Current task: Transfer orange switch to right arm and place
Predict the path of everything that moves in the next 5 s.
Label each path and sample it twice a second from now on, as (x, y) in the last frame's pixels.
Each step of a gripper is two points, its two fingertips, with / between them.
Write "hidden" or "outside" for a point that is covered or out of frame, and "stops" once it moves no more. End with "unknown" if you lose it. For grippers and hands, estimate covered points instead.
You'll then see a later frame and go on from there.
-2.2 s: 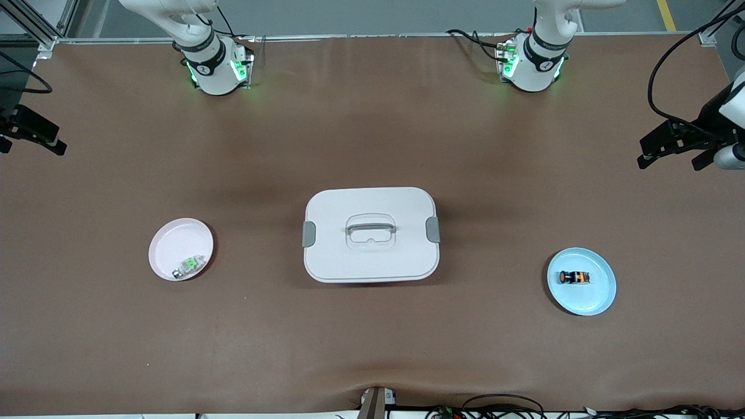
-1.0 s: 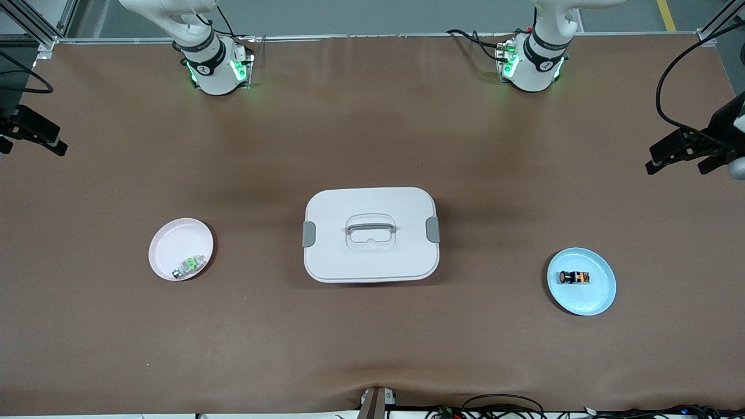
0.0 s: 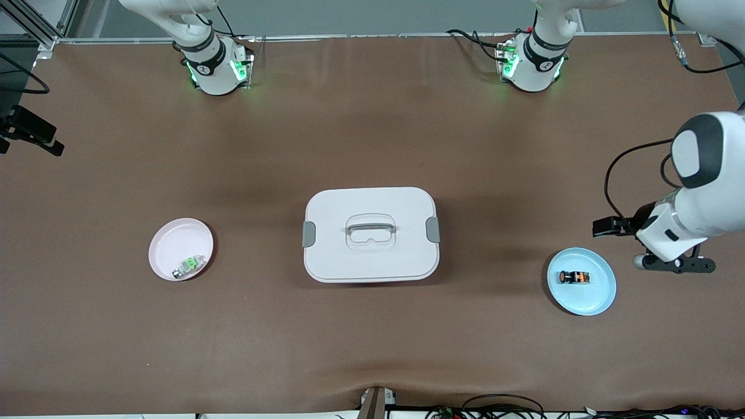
robot's left gripper: (596, 233)/(634, 235) (579, 258)/(615, 261) (568, 266)/(602, 268) (569, 277)/(602, 278) (562, 278)/(595, 280) (557, 275)/(589, 279) (561, 275)/(592, 280) (559, 277)/(590, 281) (558, 279)/(589, 281) (556, 278)/(587, 281) (559, 280)/(583, 281)

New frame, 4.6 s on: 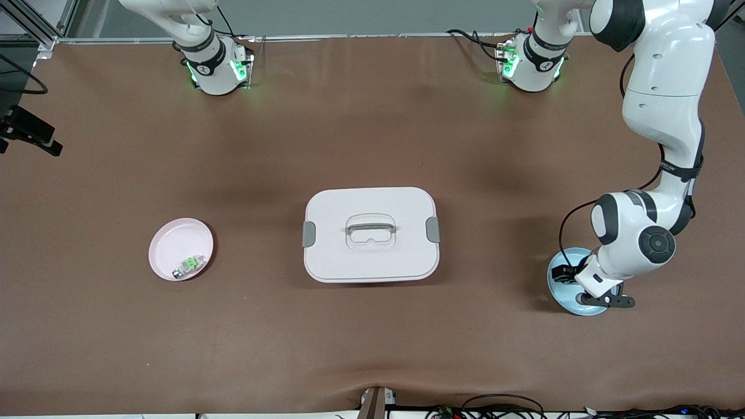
orange and black switch: (574, 277) (574, 277) (574, 274) (575, 272) (560, 266) (528, 258) (490, 247) (444, 228) (410, 216) (368, 194) (353, 186)
robot's left gripper: (557, 279)/(587, 281) (559, 280)/(582, 281) (563, 280)/(586, 281) (572, 276)/(595, 270) (556, 280)/(571, 262) (532, 279)/(539, 255) (483, 268)/(486, 241) (442, 254)/(442, 227) (406, 242)/(404, 212) (362, 217)/(364, 188) (344, 208)/(347, 180)
robot's right gripper: (8, 149)/(58, 151) (7, 149)/(58, 151) (4, 150)/(55, 153) (6, 164)/(57, 167) (27, 178)/(75, 181) (33, 184)/(81, 185) (68, 181)/(106, 177) (128, 173)/(160, 174) (202, 187)/(225, 188) (287, 174)/(310, 166) (298, 175)/(324, 161)

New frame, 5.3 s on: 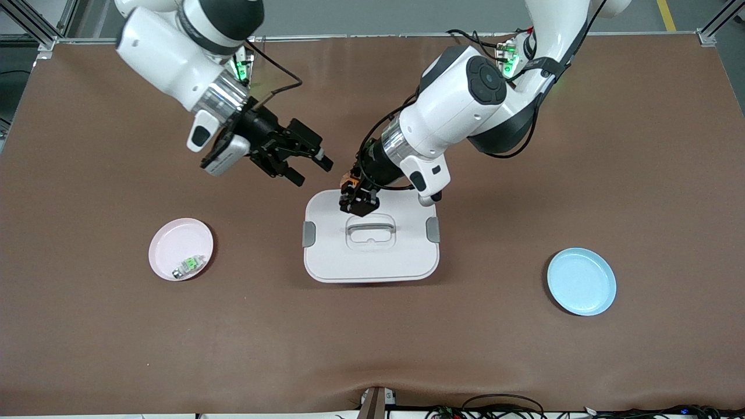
orange and black switch: (349, 184) (349, 184) (349, 184) (349, 184) (350, 185) (350, 185) (325, 197) (251, 201) (178, 205) (147, 212) (156, 216)
robot's left gripper: (344, 209)/(347, 180) (343, 208)/(346, 180) (343, 208)/(346, 180) (343, 208)/(347, 180) (345, 210)/(348, 182) (345, 212)/(349, 179) (349, 217)/(353, 179) (373, 232)/(380, 196) (403, 234)/(418, 202) (425, 245)/(445, 216) (466, 241)/(489, 215)
robot's right gripper: (304, 182)/(331, 168) (322, 190)/(349, 179) (336, 187)/(360, 178) (341, 190)/(365, 180) (353, 190)/(365, 186) (354, 190)/(366, 185) (325, 192)/(339, 186) (238, 205)/(252, 194) (155, 213)/(165, 198) (138, 220)/(147, 206) (150, 223)/(158, 210)

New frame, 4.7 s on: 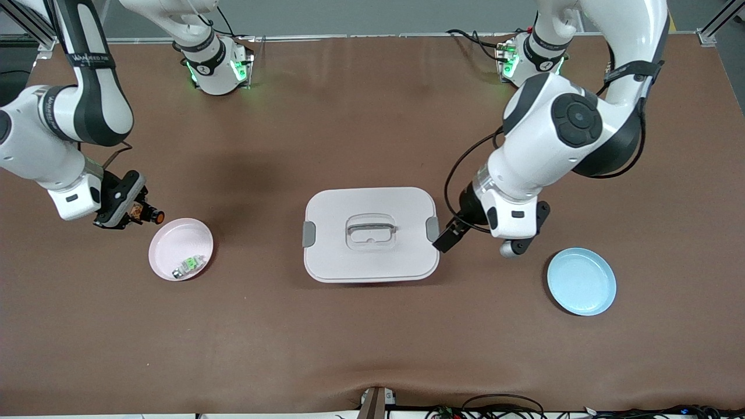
orange and black switch: (148, 214) (161, 217) (169, 225) (176, 233) (178, 238) (181, 242) (179, 243) (176, 242) stops
robot's left gripper: (436, 245)/(458, 218) (491, 236)/(517, 210) (529, 229)/(562, 213) (562, 226)/(601, 224) (590, 230)/(628, 226) (602, 217)/(643, 212) (603, 201)/(644, 196) (612, 195)/(655, 192) (617, 196)/(661, 193) stops
robot's right gripper: (139, 222)/(148, 208) (153, 226)/(161, 213) (162, 237)/(170, 225) (172, 242)/(179, 230) (180, 248)/(186, 236) (180, 252)/(186, 240) (171, 253)/(177, 241) (173, 245)/(178, 232) (168, 247)/(173, 234) (168, 247)/(174, 234) (162, 253)/(175, 225)

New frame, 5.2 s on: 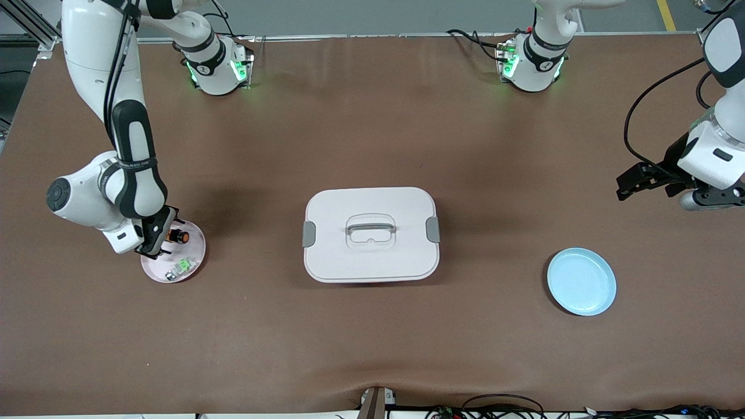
robot's left gripper: (621, 197)/(665, 194) (625, 194)/(670, 191) (634, 178)/(681, 174) (626, 175)/(674, 177) (632, 175)/(680, 176) stops
robot's right gripper: (169, 251)/(181, 224) (153, 255)/(167, 225) (112, 255)/(138, 228) (92, 255)/(130, 239) (57, 255)/(101, 248) (22, 233)/(70, 226) outside/(45, 193) (29, 191)/(77, 191) (18, 188)/(67, 190) (3, 185)/(51, 188) (1, 186)/(49, 187)

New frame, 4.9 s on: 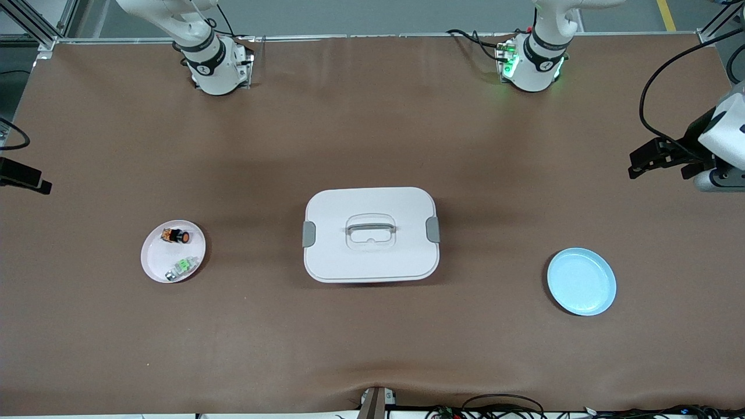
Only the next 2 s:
robot's right gripper: outside/(48, 189) (14, 178)/(59, 182) (24, 167)/(69, 170) (37, 159)/(83, 162) (34, 156)/(81, 158)

